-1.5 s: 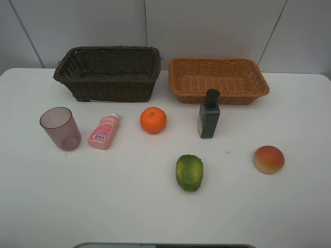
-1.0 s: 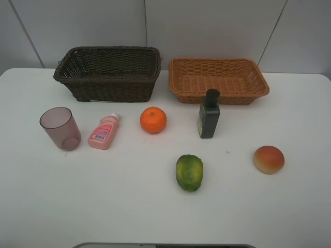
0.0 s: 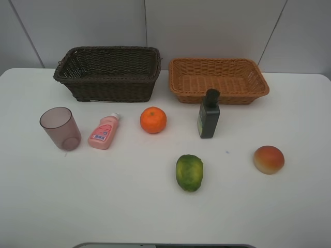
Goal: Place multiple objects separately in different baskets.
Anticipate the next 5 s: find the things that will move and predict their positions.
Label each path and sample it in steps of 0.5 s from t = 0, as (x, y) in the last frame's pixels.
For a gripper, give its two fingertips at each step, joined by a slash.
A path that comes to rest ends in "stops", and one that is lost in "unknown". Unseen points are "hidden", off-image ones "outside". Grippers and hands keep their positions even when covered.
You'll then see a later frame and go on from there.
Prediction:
gripper: outside outside outside outside (293, 108)/(329, 110) (268, 122)/(308, 124) (257, 137)/(299, 142) (250, 152)/(291, 160) (247, 160)/(289, 168) (248, 162)/(287, 170) (250, 161)/(285, 168)

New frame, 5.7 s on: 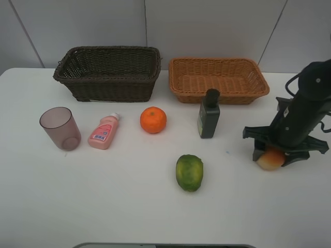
red-yellow peach: (270, 157) (267, 110) (251, 65) (228, 68) (206, 72) (204, 72) (202, 75) stops
gripper: (254, 161)/(283, 166) (251, 118)/(279, 118) (237, 73)/(262, 71) (216, 75)/(239, 72) (195, 76)/(216, 73) (191, 77)/(218, 73) (187, 68)/(217, 63) (158, 66)/(193, 63) (127, 82)/(167, 77) (136, 114)/(173, 106) (135, 119)/(171, 113)

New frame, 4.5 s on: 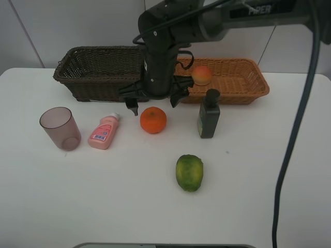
orange: (153, 120) (153, 120) (153, 120) (154, 120) (154, 120) (155, 115) (161, 97) (184, 75) (214, 61) (227, 66) (227, 79)
gripper: (136, 115)/(173, 107) (135, 120)/(171, 114) (134, 124)/(169, 120) (138, 127)/(169, 123) (141, 130)/(168, 126) (141, 125)/(170, 121) (145, 107)/(176, 102) (168, 85)/(199, 80) (198, 70)/(227, 68) (212, 73)/(239, 72) (214, 85)/(240, 85)

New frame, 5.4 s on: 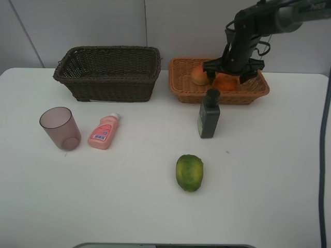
gripper: (211, 84)/(242, 84) (206, 79)/(240, 76) (201, 73)/(237, 68) (196, 86)/(235, 79) (189, 120)/(231, 113) (182, 150)/(226, 143) (176, 161)/(218, 157) (171, 169)/(212, 167) (171, 172)/(210, 170) (170, 175)/(208, 173) (174, 175)/(208, 173)

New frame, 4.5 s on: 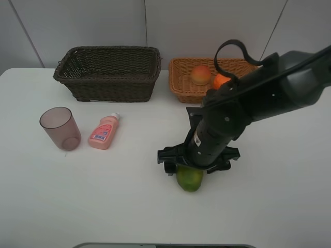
green mango: (189, 173) (191, 173) (193, 173) (194, 169) (198, 131) (209, 80) (212, 62) (198, 66) (194, 75) (188, 80) (187, 80)
gripper: (170, 175)/(208, 173) (174, 175)/(208, 173) (177, 175)/(208, 173) (178, 172)/(209, 168) (180, 136)/(213, 128) (192, 84)/(224, 78) (198, 65)/(224, 62) (186, 67)/(210, 64) (183, 74)/(209, 70) (182, 75)/(214, 71) (185, 75)/(221, 69)

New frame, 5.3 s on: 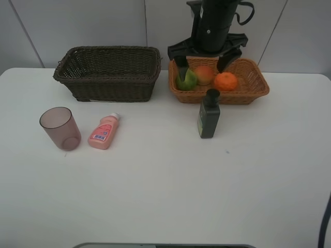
dark green bottle: (209, 114) (209, 114) (209, 114) (209, 114) (210, 114) (210, 114) (198, 98) (172, 69) (144, 57) (128, 50) (130, 57)
gripper: (183, 81)/(220, 73) (189, 105)/(226, 96) (190, 107)/(227, 103) (194, 112)/(228, 109) (202, 114)/(220, 111) (202, 114)/(221, 111) (191, 97)/(210, 92) (166, 69)/(185, 62) (138, 60)/(155, 55) (122, 54)/(138, 51) (126, 63)/(140, 59)

